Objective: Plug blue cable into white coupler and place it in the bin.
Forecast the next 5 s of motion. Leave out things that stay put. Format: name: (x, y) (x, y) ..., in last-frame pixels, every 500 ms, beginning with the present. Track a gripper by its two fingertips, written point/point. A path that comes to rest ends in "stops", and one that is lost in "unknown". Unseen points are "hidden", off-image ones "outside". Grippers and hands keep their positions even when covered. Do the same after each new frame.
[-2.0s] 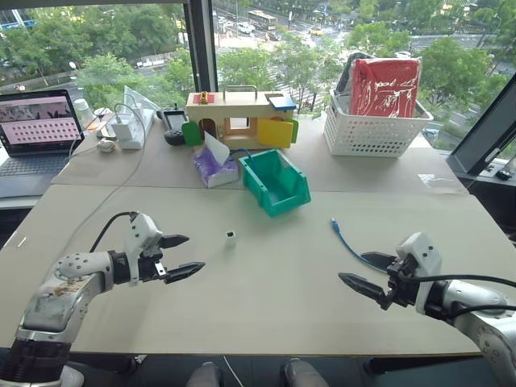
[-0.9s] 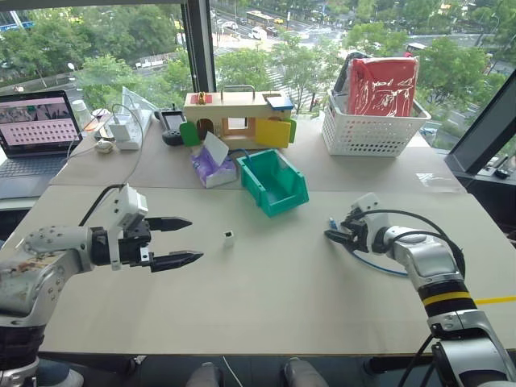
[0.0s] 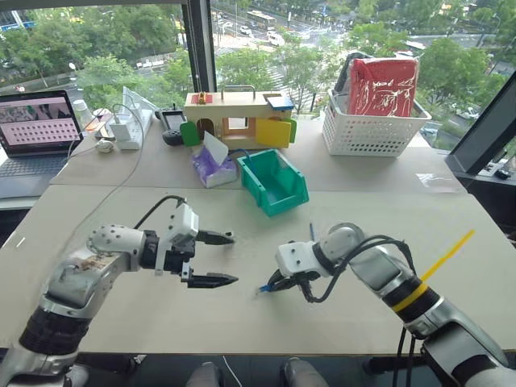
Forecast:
blue cable: (302, 267) (305, 268) (309, 271) (319, 272) (336, 250) (340, 239) (340, 234) (341, 235) (340, 241) (346, 234) (340, 226)
left gripper: (235, 241)/(239, 279) (249, 265)/(252, 293) (259, 277)/(261, 292) (271, 282)/(272, 288) (297, 268)/(300, 275) (308, 261)/(312, 267) (309, 258)/(313, 264) (310, 259)/(314, 265) (307, 264)/(311, 270) (313, 264)/(317, 270) (310, 261)/(315, 267)
right gripper: (268, 290)/(267, 285) (294, 292)/(296, 274) (326, 296)/(334, 266) (341, 292)/(353, 264) (342, 261)/(349, 260) (329, 253)/(333, 262) (317, 258)/(321, 269) (321, 252)/(325, 267) (311, 248)/(317, 264) (312, 236)/(317, 252) (308, 231)/(314, 246)

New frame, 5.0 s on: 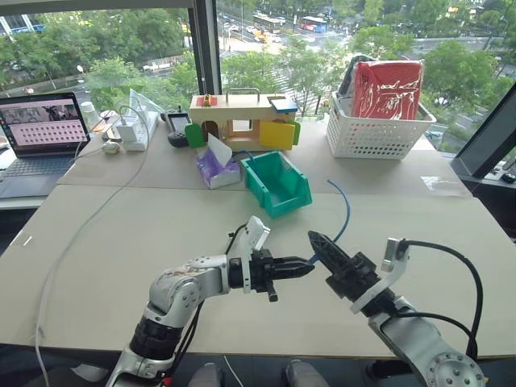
blue cable: (340, 226) (344, 233) (344, 233) (349, 236) (377, 205) (352, 195) (347, 196) (344, 198) (343, 198) stops
white coupler: (231, 239) (231, 239) (231, 239) (231, 239) (231, 239) (231, 239) (231, 239) (231, 239) (231, 239) (231, 239) (244, 252)
left gripper: (310, 261)/(315, 267) (314, 264)/(319, 270) (314, 264)/(318, 270) (318, 263)/(322, 268) (255, 264)/(270, 289) (221, 250)/(243, 269) (215, 247)/(243, 258) (210, 246)/(243, 251) (211, 241)/(242, 241) (220, 235)/(233, 234) (247, 247)/(255, 253)
right gripper: (308, 231)/(314, 246) (310, 235)/(315, 250) (315, 239)/(319, 252) (323, 247)/(325, 254) (348, 214)/(349, 222) (327, 207)/(329, 215) (322, 207)/(324, 215) (321, 210)/(323, 218) (320, 210)/(322, 219) (319, 210)/(321, 219) (315, 210)/(316, 219)

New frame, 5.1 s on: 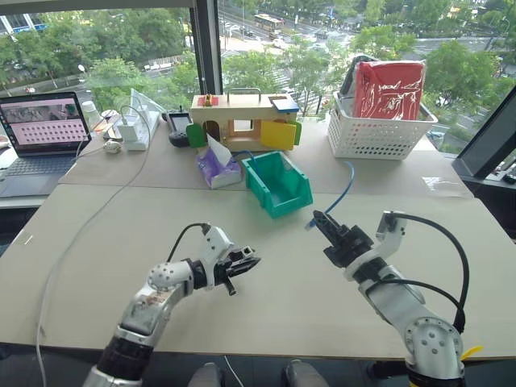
blue cable: (338, 199) (324, 214) (308, 228) (306, 225) (303, 224) (299, 223) (293, 223) (292, 228) (314, 192) (288, 130) (254, 145)
white coupler: (248, 255) (266, 262) (280, 266) (283, 265) (283, 265) (284, 266) (286, 268) (287, 274) (302, 238) (290, 177) (283, 180)
left gripper: (253, 250)/(261, 259) (273, 260)/(277, 270) (285, 266)/(290, 274) (288, 265)/(292, 273) (289, 264)/(293, 272) (291, 264)/(295, 272) (294, 267)/(298, 275) (295, 273)/(299, 281) (263, 278)/(279, 303) (217, 256)/(233, 280) (195, 227)/(218, 244)
right gripper: (314, 210)/(314, 219) (302, 228)/(303, 236) (289, 245)/(290, 253) (288, 243)/(289, 250) (286, 243)/(288, 250) (284, 243)/(287, 251) (283, 247)/(286, 254) (284, 254)/(287, 261) (303, 217)/(306, 224) (287, 149)/(300, 151) (273, 143)/(300, 138)

